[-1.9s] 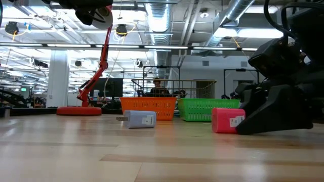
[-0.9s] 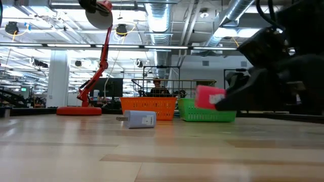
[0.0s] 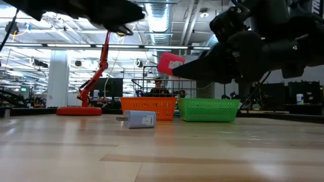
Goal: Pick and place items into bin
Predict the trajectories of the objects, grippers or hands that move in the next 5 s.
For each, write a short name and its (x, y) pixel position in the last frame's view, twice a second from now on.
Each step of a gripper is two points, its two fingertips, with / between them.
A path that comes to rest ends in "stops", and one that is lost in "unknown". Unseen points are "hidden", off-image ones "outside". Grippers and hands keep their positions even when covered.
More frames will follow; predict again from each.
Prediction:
pink USB charger: (171, 65) (166, 58) (166, 55) (166, 54) (165, 52) (161, 49) (161, 50) (163, 49) (165, 48) (162, 51) (159, 56)
robot's left gripper: (145, 13)/(142, 9) (159, 31)/(156, 28) (153, 38)/(147, 35) (155, 45)/(151, 44) (156, 47)/(151, 45) (155, 47)/(152, 46) (154, 45)/(154, 45) (156, 42)/(156, 42) (156, 43)/(156, 43) (156, 44)/(156, 44) (153, 49)/(152, 49)
robot's right gripper: (171, 75)/(169, 75) (166, 69)/(165, 69) (165, 66)/(165, 67) (165, 63)/(164, 64) (165, 62)/(164, 63) (160, 58)/(160, 59) (160, 60)/(160, 60) (160, 60)/(160, 60) (159, 59)/(159, 60) (159, 67)/(160, 66) (158, 76)/(160, 75)

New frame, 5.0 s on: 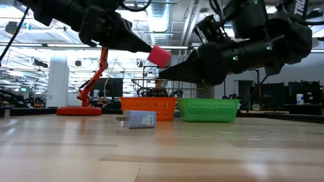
pink USB charger: (159, 56) (149, 74) (147, 82) hidden hidden hidden hidden hidden hidden hidden hidden
robot's left gripper: (153, 49)/(152, 49) (146, 67)/(146, 67) (144, 75)/(144, 75) (144, 78)/(144, 78) (144, 77)/(144, 78) (145, 77)/(145, 76) (137, 60)/(137, 54) (134, 78)/(138, 70) (149, 79)/(153, 74) (143, 82)/(147, 80) (140, 100)/(144, 98)
robot's right gripper: (158, 76)/(160, 75) (158, 80)/(161, 79) (160, 78)/(161, 77) (160, 79)/(162, 79) (160, 79)/(162, 79) (162, 85)/(163, 84) (174, 116)/(174, 111) (181, 127)/(180, 120) (184, 131)/(182, 122) stops

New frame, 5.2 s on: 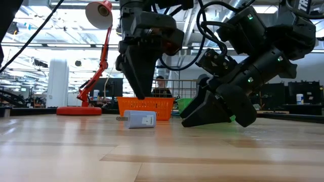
light blue USB charger: (139, 119) (139, 119) (139, 119) (139, 119) (139, 119) (139, 119) (139, 119) (139, 109) (144, 75) (150, 64) hidden
robot's left gripper: (144, 99)/(148, 97) (147, 99)/(150, 97) (149, 98)/(154, 97) (144, 98)/(154, 97) (137, 104)/(147, 102) (135, 124)/(143, 126) (134, 128)/(140, 130) (135, 118)/(140, 119) (142, 69)/(145, 71) (147, 67)/(149, 70) (151, 68)/(154, 71)

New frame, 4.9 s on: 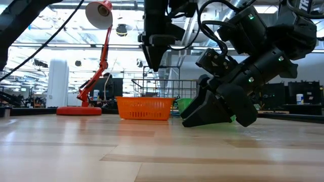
robot's left gripper: (150, 68)/(154, 71) (142, 66)/(144, 69) (155, 38)/(157, 40) outside outside (132, 3)/outside (100, 1)/outside (89, 26)/(86, 15) (88, 46)/(85, 36) (87, 51)/(85, 42) (87, 50)/(84, 43)
robot's right gripper: (186, 134)/(183, 124) (185, 133)/(183, 124) (181, 102)/(179, 97) (202, 10)/(200, 19) outside outside outside outside (262, 25)/(255, 33) (251, 48)/(248, 57) (252, 48)/(249, 56)

